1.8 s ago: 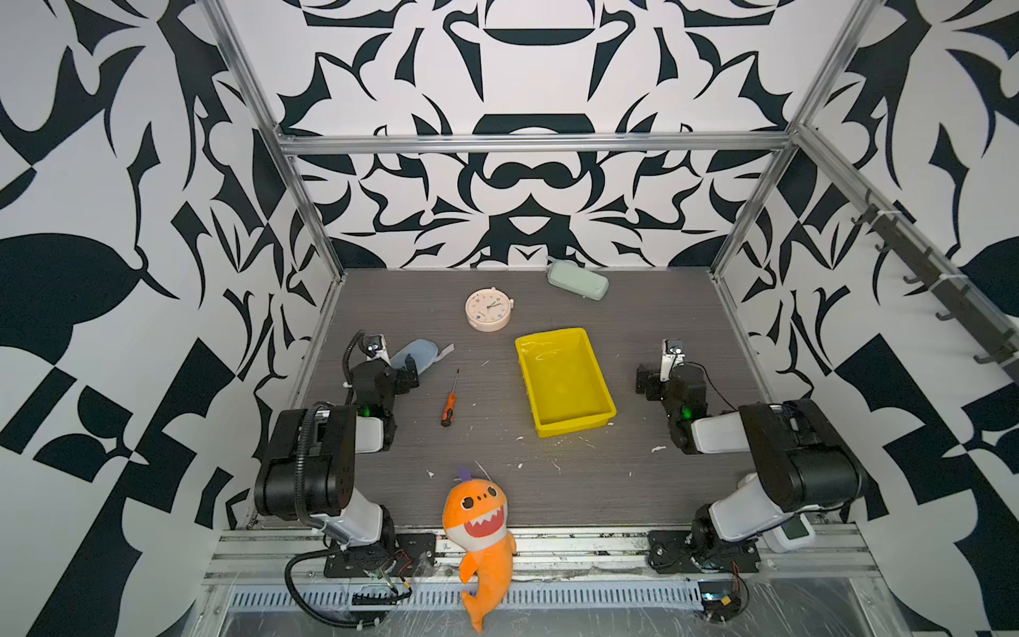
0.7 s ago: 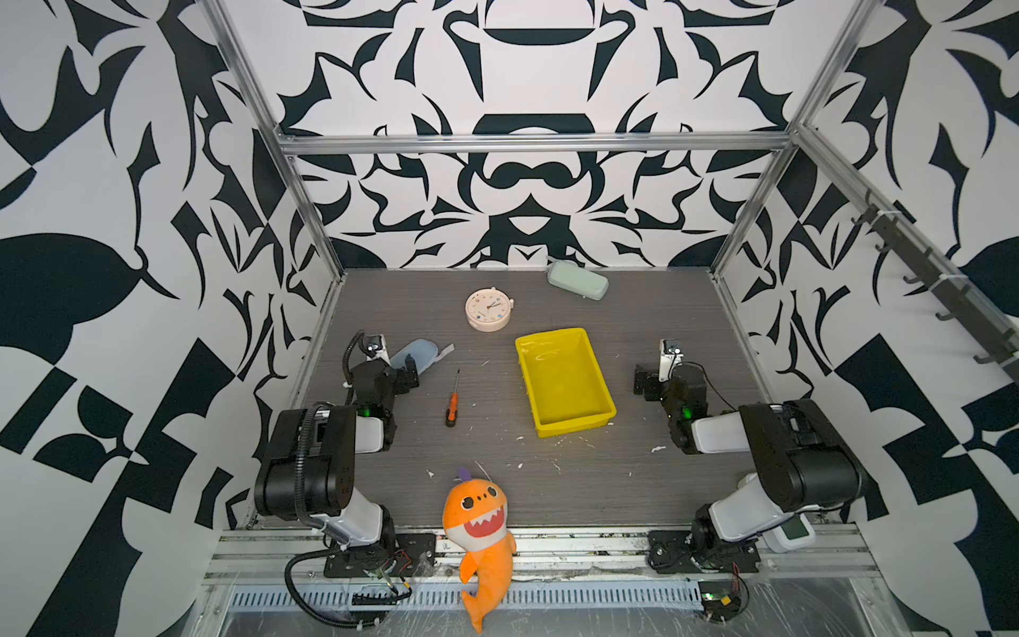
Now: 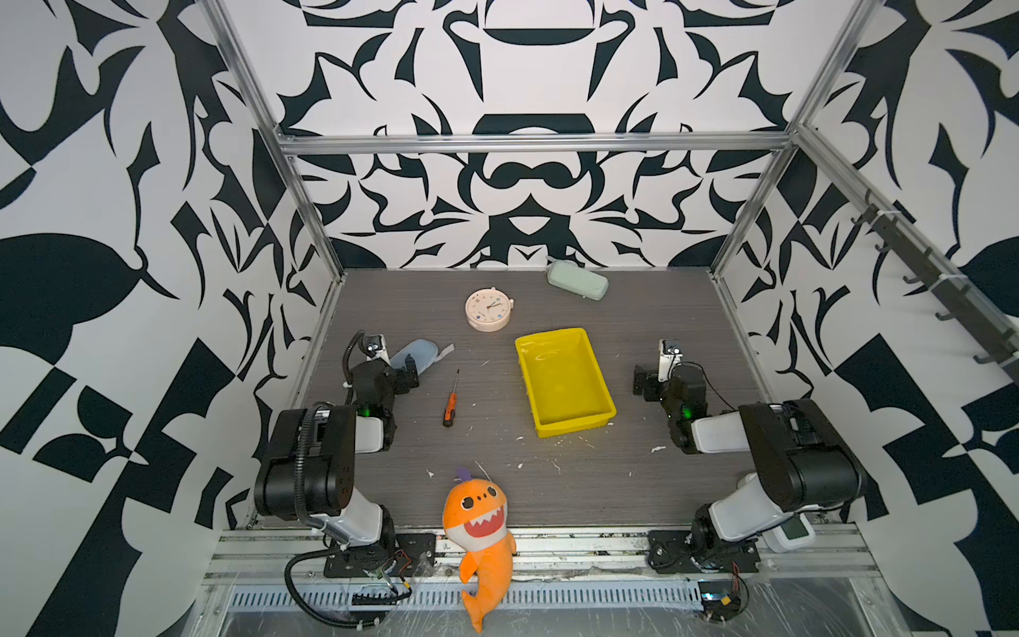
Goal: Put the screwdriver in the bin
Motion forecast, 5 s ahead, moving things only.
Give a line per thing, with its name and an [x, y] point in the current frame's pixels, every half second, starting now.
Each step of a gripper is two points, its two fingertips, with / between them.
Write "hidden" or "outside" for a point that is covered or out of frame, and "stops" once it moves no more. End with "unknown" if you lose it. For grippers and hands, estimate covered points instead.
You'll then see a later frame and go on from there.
left gripper: [392, 357]/[411, 357] [392, 360]/[412, 358] [393, 317]/[406, 312] [404, 323]/[417, 316] [407, 330]/[420, 327] [435, 359]/[451, 360] [455, 387]/[474, 390] [457, 395]/[477, 398] [460, 395]/[479, 398] [466, 397]/[481, 399] [475, 400]/[485, 402]
right gripper: [637, 366]/[656, 366] [629, 363]/[648, 363] [580, 361]/[599, 369] [601, 360]/[602, 377] [618, 368]/[611, 387] [608, 371]/[603, 392] [597, 370]/[594, 394] [602, 369]/[598, 392] stops

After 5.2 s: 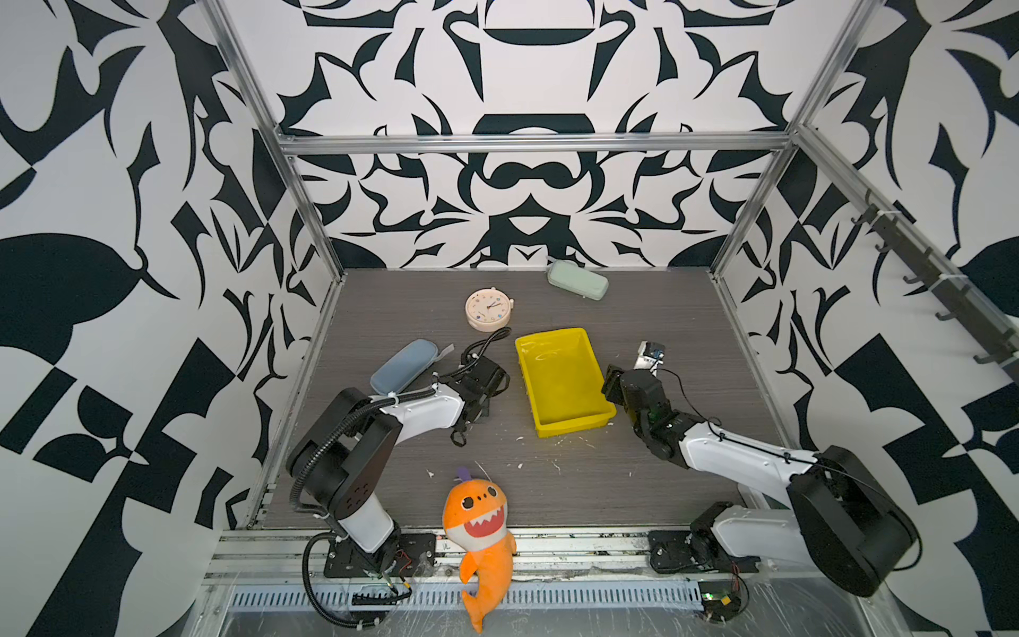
left gripper: [478, 401]/[486, 403] [479, 397]/[487, 398] [508, 374]/[516, 377] [554, 383]/[562, 385] [557, 387]/[567, 388] [555, 387]/[569, 385] [515, 390]/[532, 392] [462, 393]/[480, 402] [454, 405]/[473, 415] stops
right gripper: [610, 366]/[603, 390] [611, 366]/[603, 390] [613, 365]/[605, 390] [614, 365]/[607, 390] [616, 365]/[608, 390] [617, 365]/[608, 390] [617, 362]/[608, 387] [616, 359]/[607, 382] [638, 349]/[635, 369] [637, 365]/[653, 368] [641, 366]/[659, 366]

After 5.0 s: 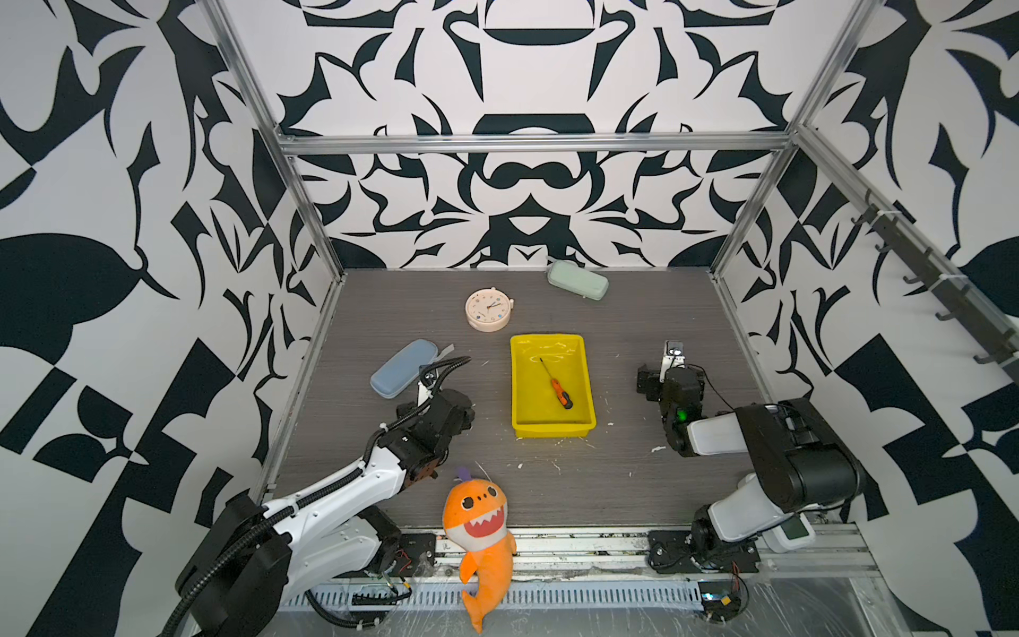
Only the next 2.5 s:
left gripper: [454, 404]/[473, 416] [415, 374]/[450, 374] [358, 388]/[418, 379] [363, 379]/[420, 371] [366, 373]/[415, 364] [373, 360]/[405, 356]

